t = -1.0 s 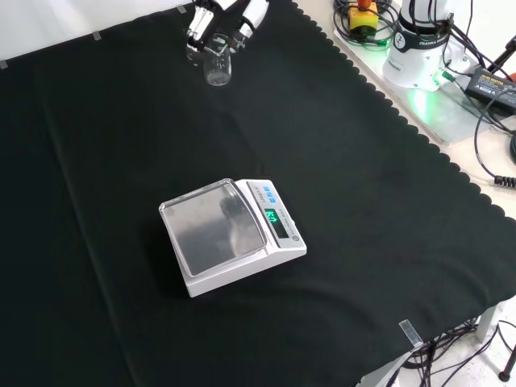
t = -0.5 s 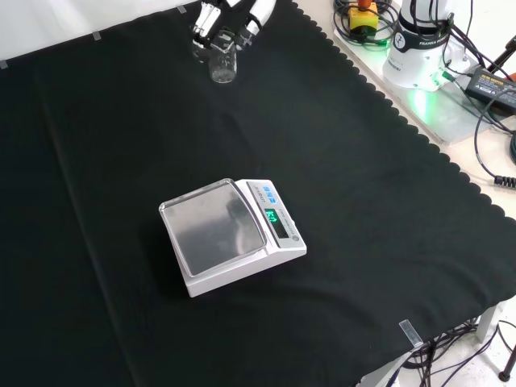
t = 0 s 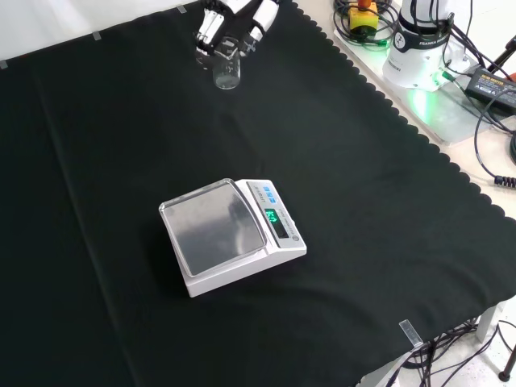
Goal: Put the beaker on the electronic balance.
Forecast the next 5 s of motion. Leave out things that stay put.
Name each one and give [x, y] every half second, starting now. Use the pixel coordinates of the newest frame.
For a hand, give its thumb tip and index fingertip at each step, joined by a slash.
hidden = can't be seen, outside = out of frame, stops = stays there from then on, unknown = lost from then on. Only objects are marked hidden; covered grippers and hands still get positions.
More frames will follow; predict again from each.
clear glass beaker: [227, 64] [223, 79] [217, 108] [211, 140] [207, 169] [204, 194] [207, 205] [209, 215] stops
white five-fingered robot hand: [243, 51]/[205, 63] [240, 66]/[202, 79] [234, 94]/[195, 110] [228, 127]/[189, 146] [225, 158]/[186, 177] [223, 184]/[185, 204] [225, 195]/[188, 214] [227, 206]/[191, 225] [231, 206]/[196, 227] [230, 205]/[193, 227] [231, 203]/[190, 227]

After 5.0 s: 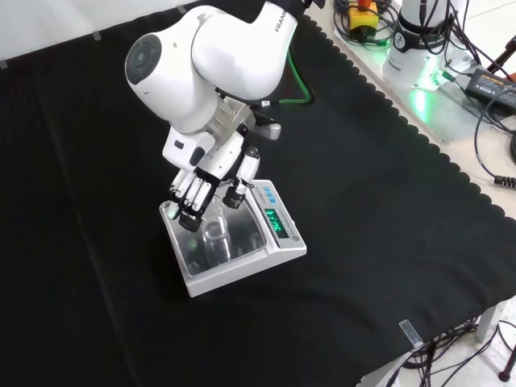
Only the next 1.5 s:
white five-fingered robot hand: [231, 203]/[190, 227] [230, 195]/[187, 218] [233, 176]/[183, 197] [238, 141]/[209, 155]

